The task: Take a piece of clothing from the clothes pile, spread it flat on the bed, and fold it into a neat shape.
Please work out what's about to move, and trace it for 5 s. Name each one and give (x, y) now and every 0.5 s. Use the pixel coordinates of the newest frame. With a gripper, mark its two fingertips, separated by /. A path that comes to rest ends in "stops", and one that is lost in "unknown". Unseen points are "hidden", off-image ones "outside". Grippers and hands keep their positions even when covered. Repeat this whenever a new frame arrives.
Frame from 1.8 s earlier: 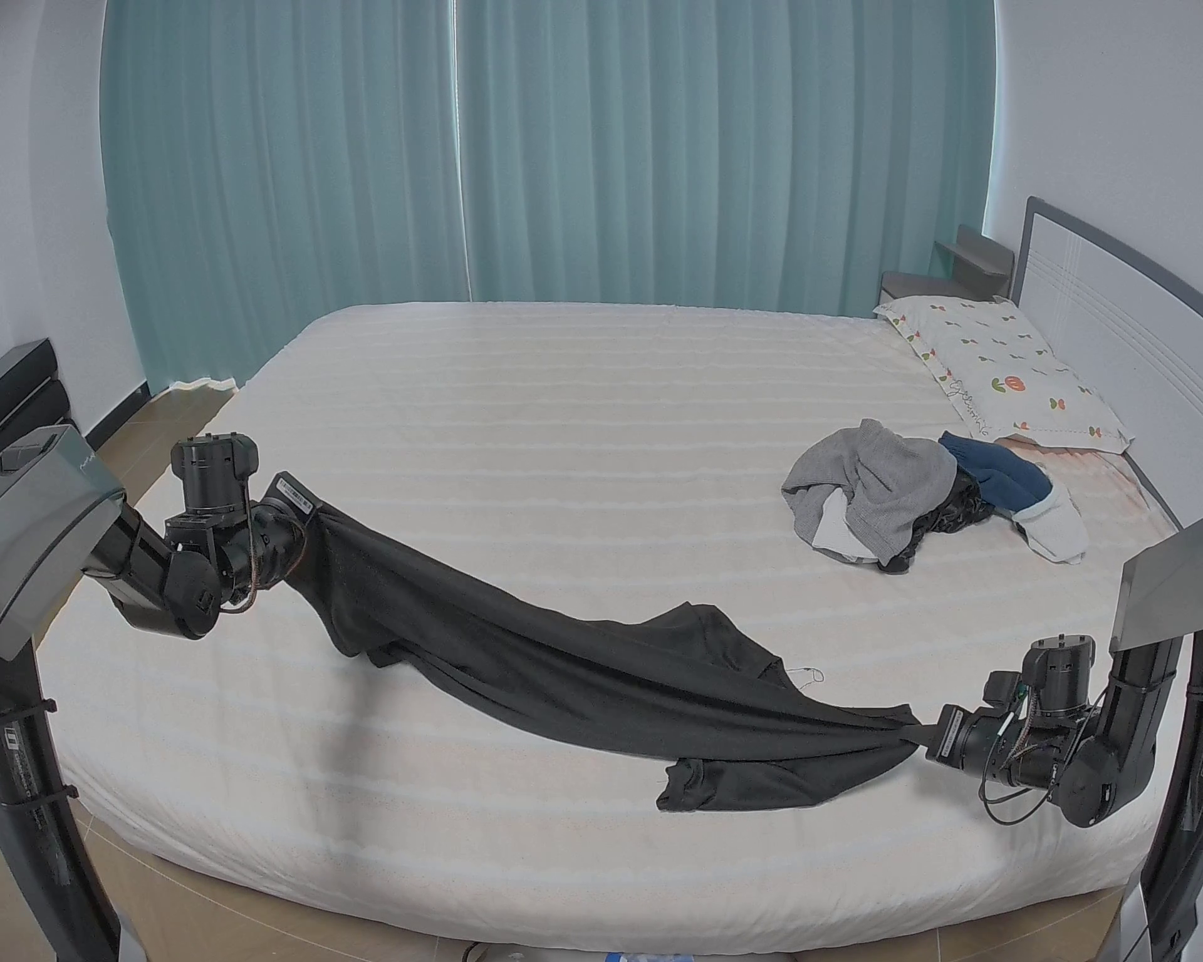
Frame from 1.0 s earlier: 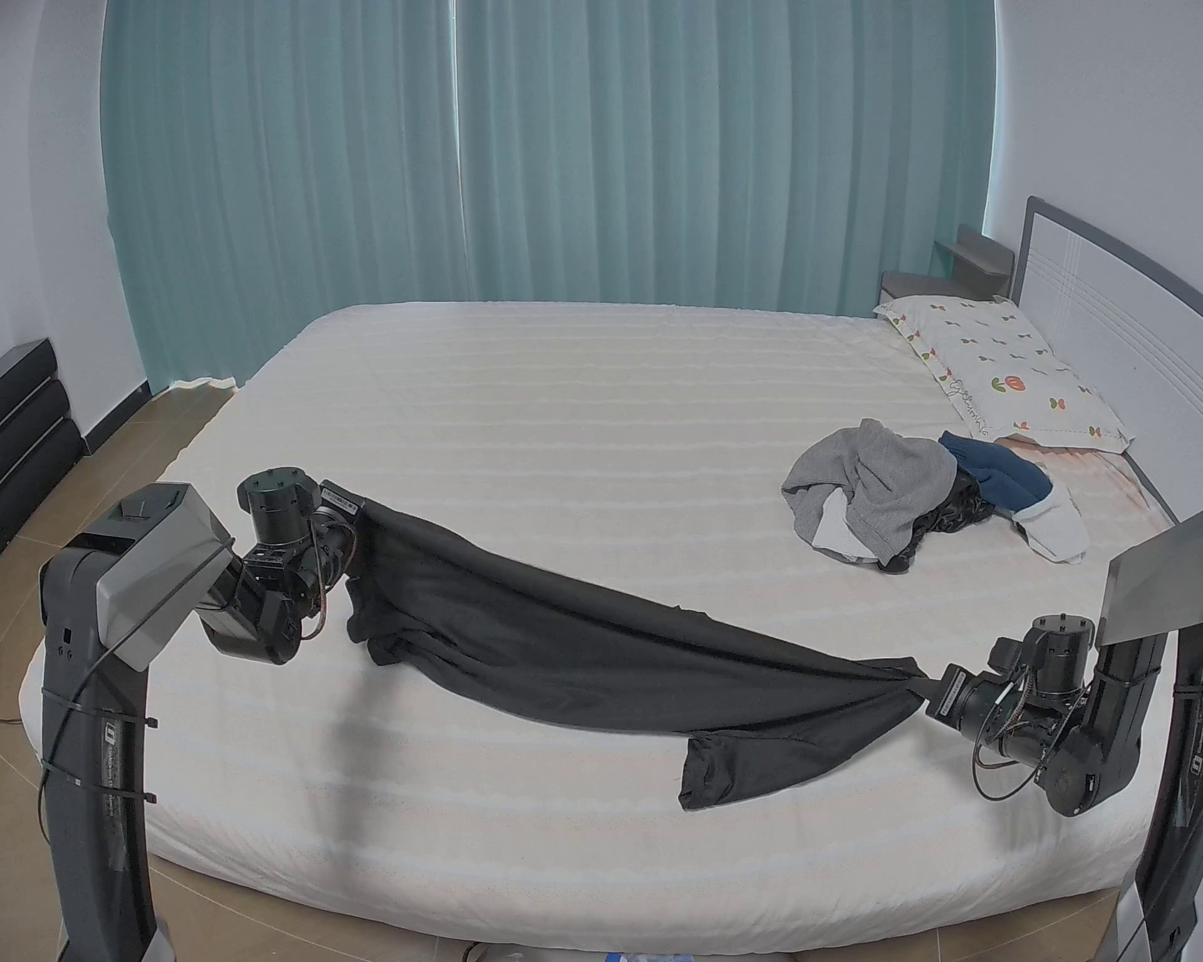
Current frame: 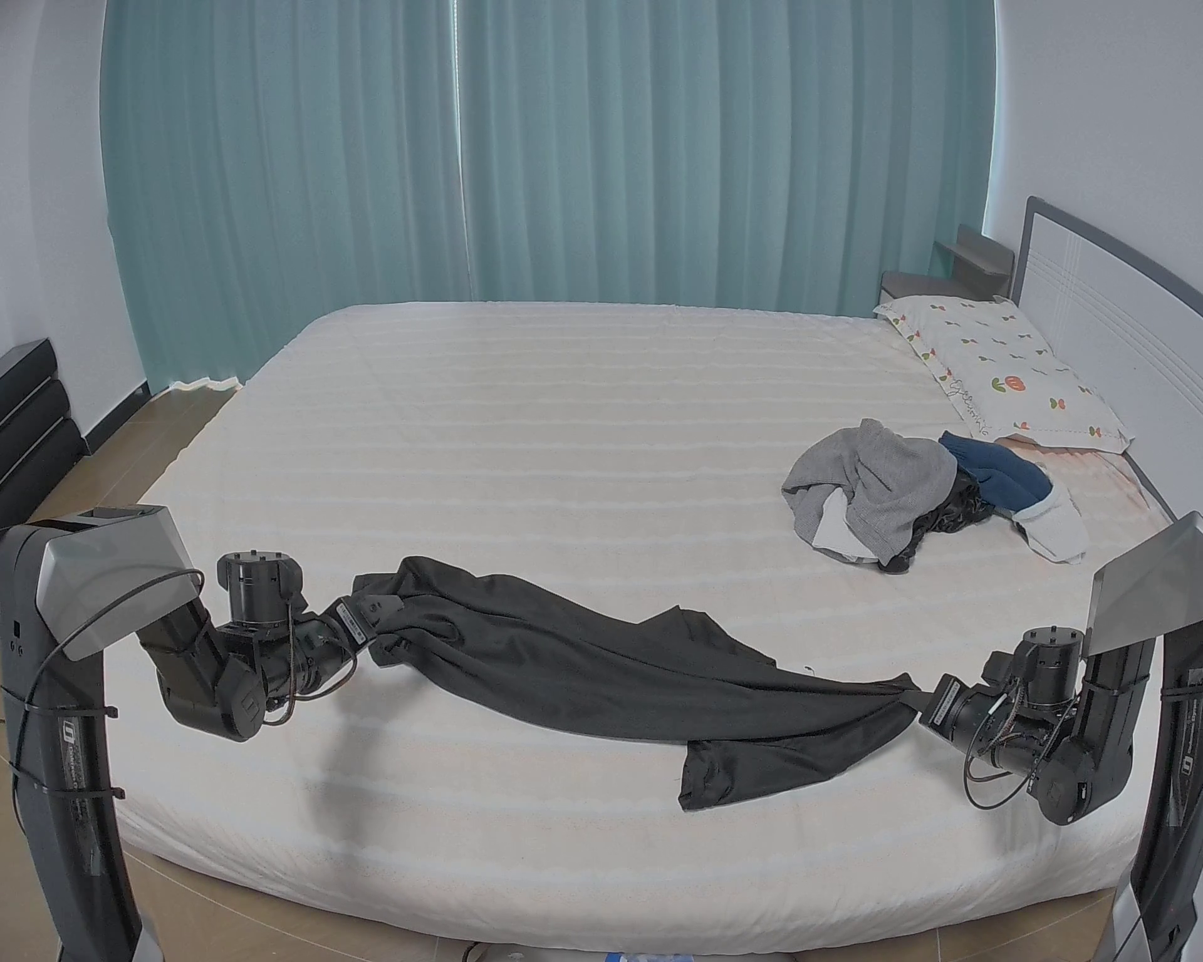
black T-shirt: (628, 676) (628, 676) (626, 676) (619, 676) (608, 680) (593, 686) (590, 687) (587, 689) (585, 691) stops
robot's left gripper: (346, 649)/(397, 605) (364, 657)/(423, 629) (385, 656)/(403, 648) (368, 680)/(371, 679) (312, 745)/(316, 744) (264, 726)/(268, 726) (286, 706)/(290, 705) (288, 720)/(292, 719) stops
robot's right gripper: (909, 687)/(912, 689) (903, 691)/(905, 693) (901, 693)/(904, 695) (903, 690)/(905, 692) (926, 657)/(928, 659) (939, 632)/(941, 635) (904, 641)/(919, 653) (876, 660)/(916, 698) (789, 735)/(846, 758) (769, 728)/(826, 750) (825, 742)/(828, 743)

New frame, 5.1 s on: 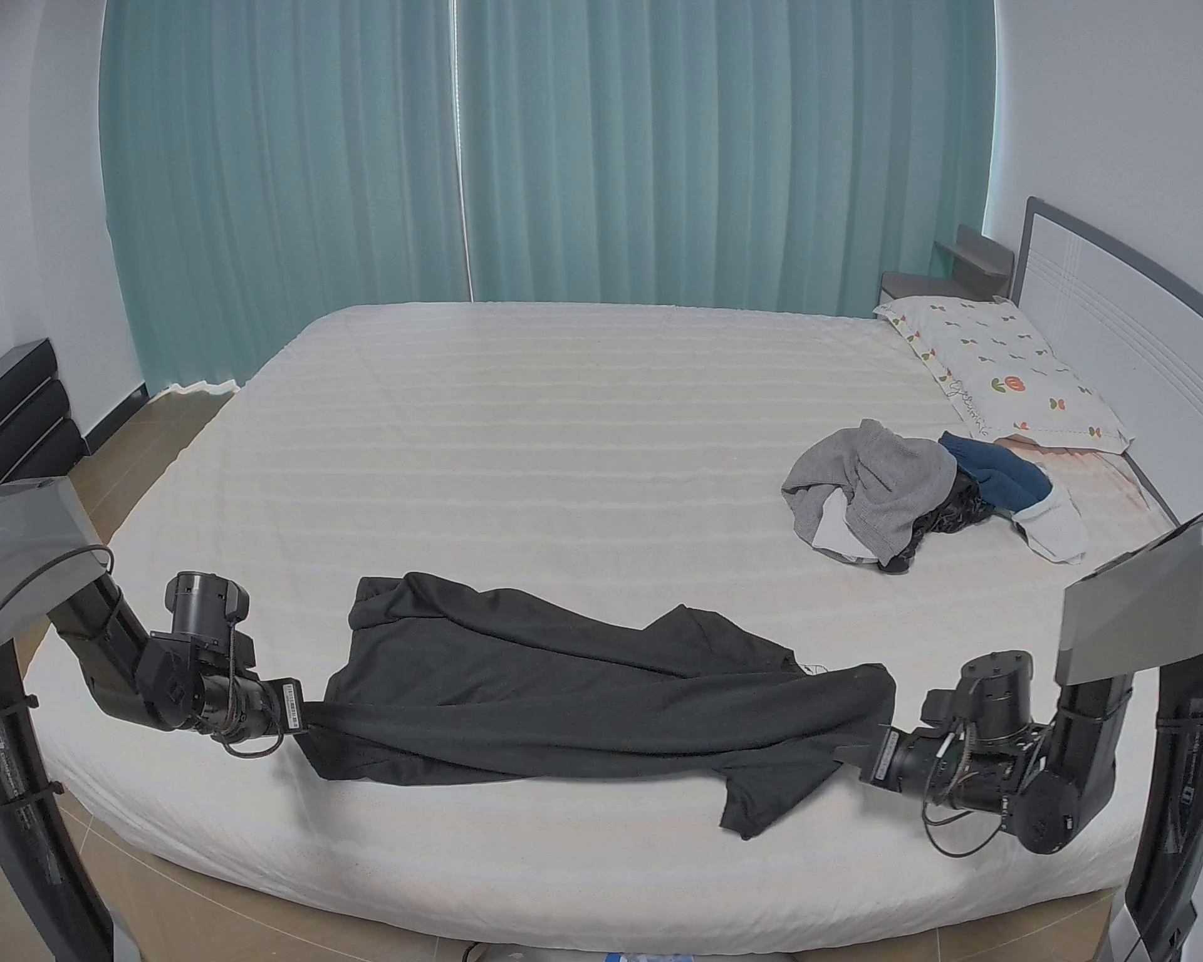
black T-shirt: (588, 699) (606, 730) (618, 748) (630, 762) (637, 770) stops
robot's left gripper: (289, 719)/(293, 718) (265, 758)/(270, 758) (246, 821)/(254, 825) (220, 790)/(303, 813) (302, 723)/(374, 691) (343, 692)/(400, 641) (346, 700)/(398, 646) stops
robot's right gripper: (840, 742)/(843, 744) (909, 803)/(912, 803) (927, 869)/(930, 868) (894, 808)/(958, 803) (888, 691)/(941, 723) (825, 614)/(878, 656) (730, 587)/(793, 616) (709, 590)/(772, 612) (748, 581)/(751, 583) (761, 574)/(777, 581) (687, 595)/(751, 618)

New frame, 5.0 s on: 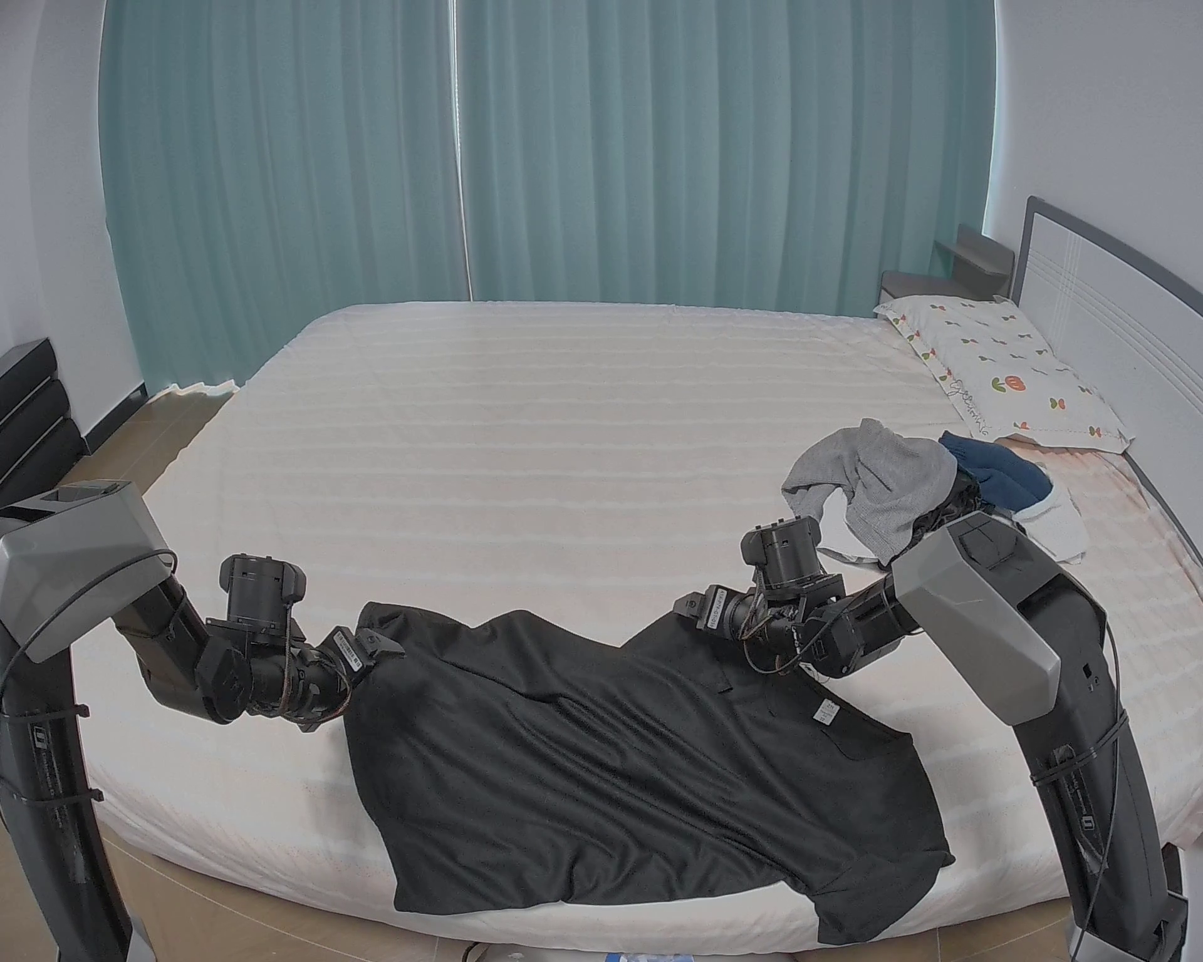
black T-shirt: (637, 770) (637, 770) (637, 770) (637, 770) (639, 768) (653, 753) (664, 743) (664, 744) (664, 746) (658, 735) (650, 705)
robot's left gripper: (348, 708)/(400, 654) (348, 709)/(400, 656) (348, 709)/(400, 656) (350, 710)/(402, 658) (350, 710)/(403, 657) (344, 673)/(395, 621) (345, 663)/(395, 611) (356, 634)/(403, 582) (368, 627)/(417, 581) (391, 591)/(394, 588) (364, 530)/(366, 527)
robot's right gripper: (687, 595)/(751, 618) (748, 588)/(751, 590) (744, 593)/(749, 595) (687, 613)/(743, 630) (728, 601)/(731, 602) (811, 535)/(813, 538) (851, 531)/(853, 534) (831, 547)/(834, 549) (833, 547)/(836, 549) (846, 543)/(849, 545) (856, 513)/(859, 516)

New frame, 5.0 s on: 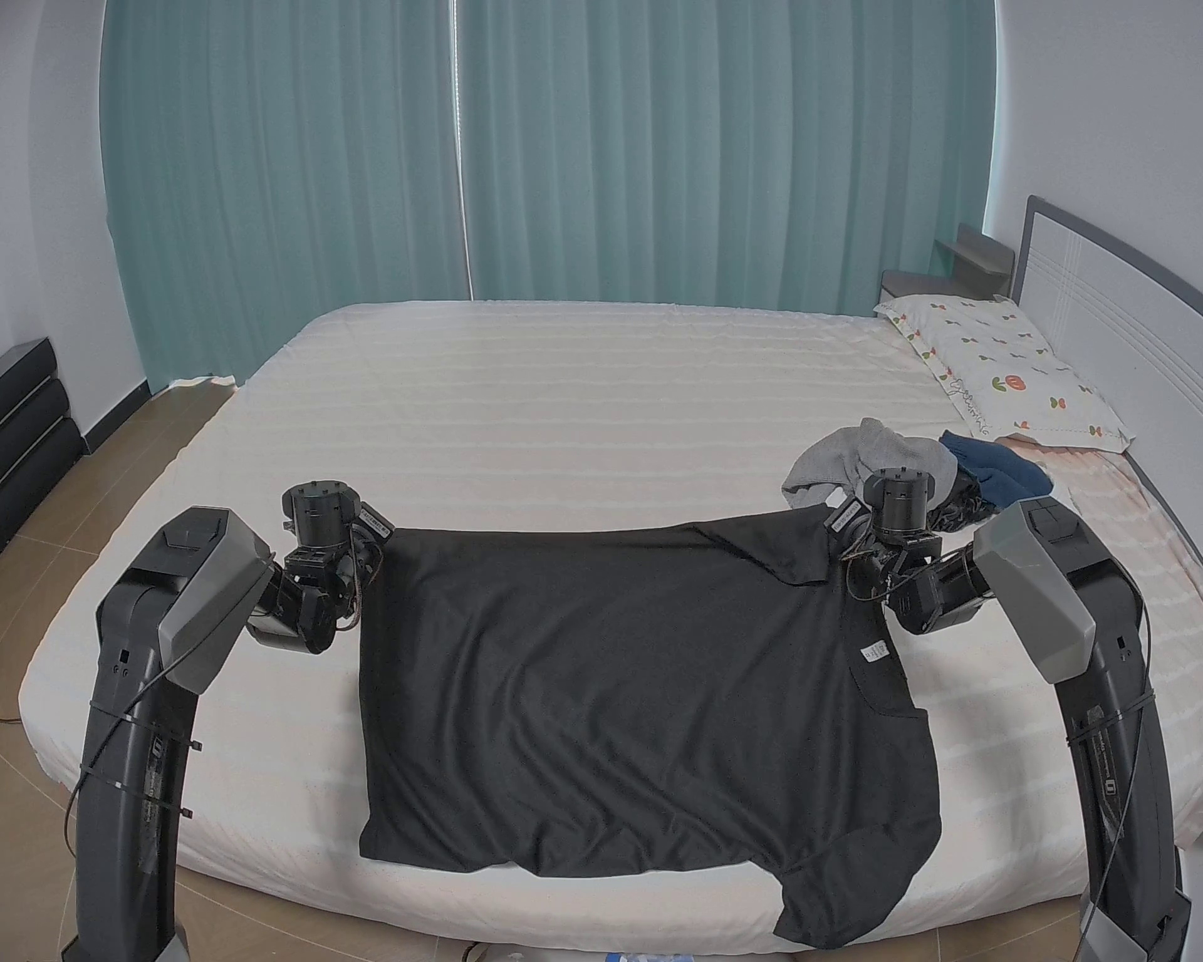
black T-shirt: (650, 705) (653, 713) (654, 716) (654, 716) (654, 716) (653, 703) (651, 690) (646, 685) (635, 691) (637, 683) (638, 674)
robot's left gripper: (364, 530)/(366, 527) (369, 551)/(375, 544) (347, 580)/(389, 531) (333, 608)/(378, 554) (350, 710)/(401, 653) (358, 803)/(423, 762) (373, 809)/(418, 786) (352, 814)/(357, 813) (316, 823)/(320, 822) (316, 814)/(320, 813) (315, 770)/(319, 769)
robot's right gripper: (856, 513)/(859, 516) (848, 538)/(850, 541) (823, 529)/(872, 571) (849, 570)/(903, 609) (885, 665)/(937, 700) (899, 722)/(942, 756) (893, 730)/(934, 769) (888, 740)/(931, 778) (884, 747)/(930, 781) (878, 748)/(907, 769) (900, 685)/(902, 687)

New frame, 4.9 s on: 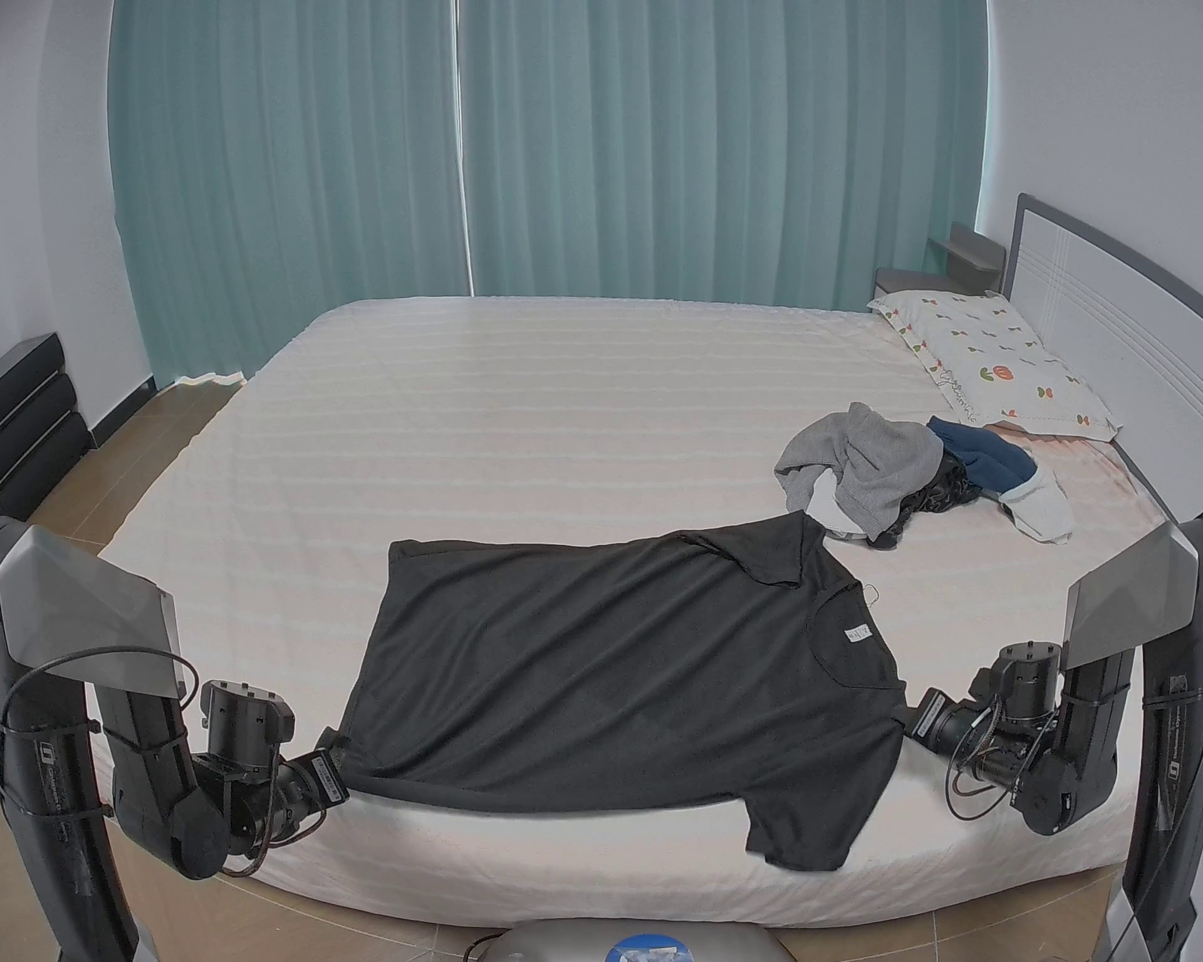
black T-shirt: (639, 676) (635, 665) (635, 665) (635, 665) (635, 665) (635, 669) (635, 688) (634, 699) (634, 710) stops
robot's left gripper: (316, 777)/(320, 776) (320, 761)/(324, 760) (324, 768)/(327, 766) (324, 773)/(328, 771) (325, 774)/(328, 773) (326, 779)/(330, 777) (301, 794)/(306, 793) (282, 842)/(287, 842) (292, 853)/(296, 853) (267, 817)/(347, 816) (279, 778)/(352, 760)
robot's right gripper: (900, 704)/(903, 706) (884, 655)/(887, 657) (861, 648)/(905, 681) (855, 725)/(906, 749) (816, 750)/(869, 767) (871, 780)/(874, 781) (904, 834)/(908, 835) (914, 878)/(917, 878) (915, 880)/(922, 879) (877, 815)/(935, 832) (880, 773)/(929, 805)

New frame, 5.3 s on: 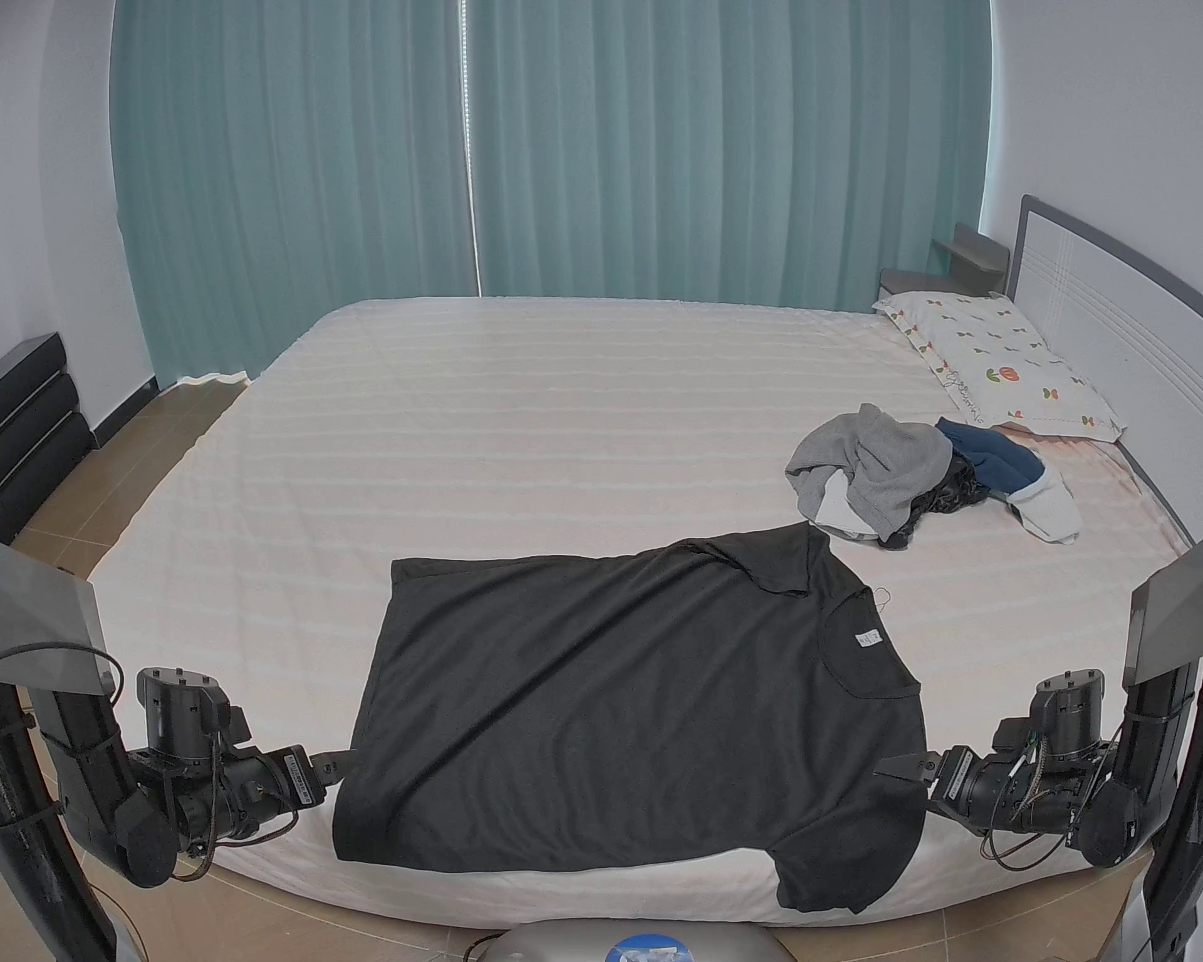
black T-shirt: (649, 712) (665, 735) (671, 753) (671, 759) (671, 759) (671, 759) (671, 759) (667, 756) (657, 750) stops
robot's left gripper: (280, 776)/(352, 757) (288, 765)/(354, 734) (310, 738)/(370, 696) (336, 651)/(394, 603) (380, 565)/(432, 515) (391, 625)/(440, 580) (411, 615)/(427, 601) (407, 578)/(410, 576) (386, 563)/(388, 561) (373, 575)/(376, 572) (370, 586)/(387, 569)

